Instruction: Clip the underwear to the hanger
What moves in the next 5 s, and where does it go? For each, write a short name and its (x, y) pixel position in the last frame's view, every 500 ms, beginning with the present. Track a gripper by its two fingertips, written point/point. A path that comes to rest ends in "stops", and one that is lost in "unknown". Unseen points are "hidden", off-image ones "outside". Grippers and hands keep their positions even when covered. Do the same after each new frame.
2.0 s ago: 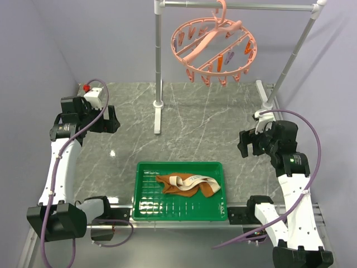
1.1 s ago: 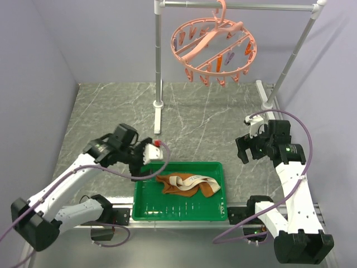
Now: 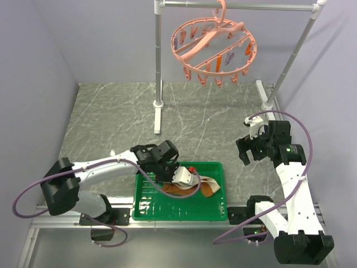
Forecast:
orange underwear with beige waistband: (189, 184) (162, 145) (133, 124) (133, 122) (176, 138) (197, 146) (204, 147) (204, 147) (202, 146) (195, 145) (195, 144)
robot's left gripper: (172, 181)/(172, 181) (158, 118)/(158, 118) (122, 103)/(122, 103) (132, 105)/(132, 105) (190, 122)/(190, 122) (221, 144)/(227, 147) (194, 135)/(202, 140) (191, 130)/(198, 133) (191, 134)/(191, 134) (178, 138)/(181, 139) (177, 119)/(185, 120)
robot's right gripper: (240, 156)/(257, 147) (239, 153)/(256, 144) (237, 152)/(253, 143) (235, 150)/(250, 142) (233, 146)/(247, 139) (246, 146)/(258, 146) (243, 151)/(253, 153) (234, 158)/(243, 159) (232, 163)/(233, 164) (232, 147)/(232, 147) (223, 146)/(229, 148)

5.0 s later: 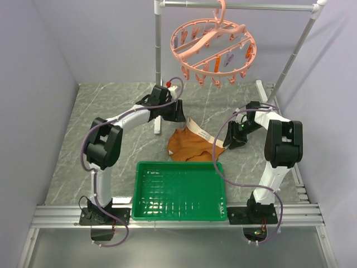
orange underwear with beige waistband: (195, 144) (194, 143) (199, 137) (201, 135) (203, 134) (202, 135) (199, 138) stops
robot's left gripper: (178, 120)/(185, 121) (186, 121)/(191, 122) (183, 115)/(183, 115) (181, 113)/(184, 113) (177, 114)/(183, 114) (177, 128)/(177, 128) (169, 130)/(173, 130) (172, 121)/(178, 121) (175, 123)/(175, 123) (174, 126)/(178, 126) (161, 110)/(167, 112)
robot's right gripper: (223, 146)/(229, 148) (223, 147)/(223, 147) (227, 131)/(227, 131) (229, 126)/(229, 126) (229, 124)/(234, 125) (229, 130)/(232, 131) (226, 131)/(231, 132) (220, 125)/(224, 127) (223, 129)/(223, 129) (221, 131)/(227, 132) (229, 120)/(238, 122)

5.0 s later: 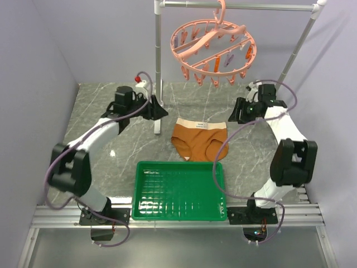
robot's left gripper: (162, 112)/(168, 113) (161, 99)/(168, 110) (168, 93)/(173, 108) (176, 89)/(181, 100) (180, 71)/(182, 82) (186, 69)/(186, 79) (190, 74)/(189, 80) (190, 80)/(190, 81) (188, 84)/(190, 92) (201, 91)/(204, 100) (206, 79)/(211, 89)
robot's right gripper: (229, 120)/(238, 122) (236, 116)/(246, 115) (236, 112)/(248, 106) (233, 104)/(247, 97) (226, 105)/(238, 93) (224, 102)/(236, 90) (221, 101)/(233, 90) (214, 94)/(226, 85) (216, 88)/(229, 82) (218, 88)/(231, 82) (219, 89)/(233, 83)

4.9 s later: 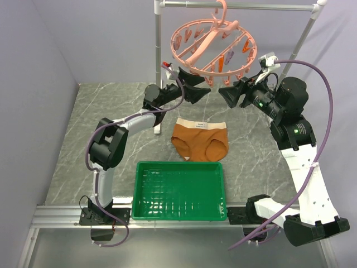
robot's left gripper: (206, 79)/(210, 89) (213, 81)/(217, 89) (215, 84)/(216, 86) (219, 85)/(220, 88) (219, 87)/(220, 89) (219, 87)/(221, 89) (219, 88)/(221, 90) (217, 88)/(219, 92) (207, 93)/(212, 101) (184, 116)/(192, 120) (175, 122)/(186, 122)
robot's right gripper: (219, 89)/(233, 83) (220, 90)/(233, 84) (224, 87)/(237, 84) (217, 84)/(231, 81) (209, 84)/(224, 82) (208, 84)/(222, 82) (212, 82)/(215, 82) (212, 81)/(212, 81) stops

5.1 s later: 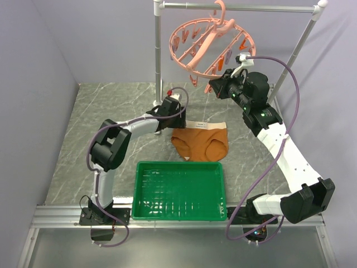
orange underwear with beige waistband: (200, 140) (201, 140) (201, 140) (202, 140) (204, 141) (205, 142) (206, 143) (206, 142) (203, 142) (203, 135) (204, 125)
robot's left gripper: (174, 124)/(185, 125) (177, 127)/(190, 128) (177, 126)/(191, 129) (178, 124)/(192, 126) (186, 125)/(186, 125) (184, 126)/(193, 129) (184, 124)/(199, 129) (189, 123)/(197, 126) (191, 131)/(191, 131) (202, 116)/(202, 116) (211, 109)/(211, 109)

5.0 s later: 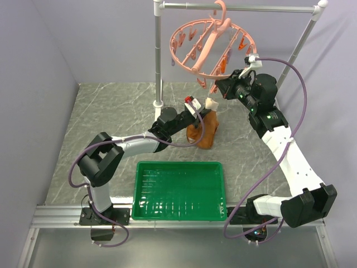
orange underwear with beige waistband: (204, 125) (204, 123) (205, 124) (207, 119) (208, 118) (208, 116) (209, 114) (209, 113) (208, 109) (206, 108) (196, 104)
robot's left gripper: (211, 109)/(211, 109) (213, 109)/(213, 109) (214, 109)/(214, 109) (216, 103)/(216, 103) (216, 101)/(216, 101) (216, 98)/(216, 98) (216, 94)/(216, 94) (216, 93)/(216, 93) (216, 90)/(216, 90) (214, 87)/(214, 87) (200, 84)/(201, 87)
robot's right gripper: (218, 81)/(218, 81) (218, 82)/(218, 82) (217, 82)/(217, 82) (217, 83)/(217, 83) (217, 83)/(217, 83) (217, 83)/(217, 83) (217, 82)/(217, 82) (216, 82)/(219, 82) (214, 83)/(220, 82) (216, 85)/(227, 84) (231, 107)/(240, 108)

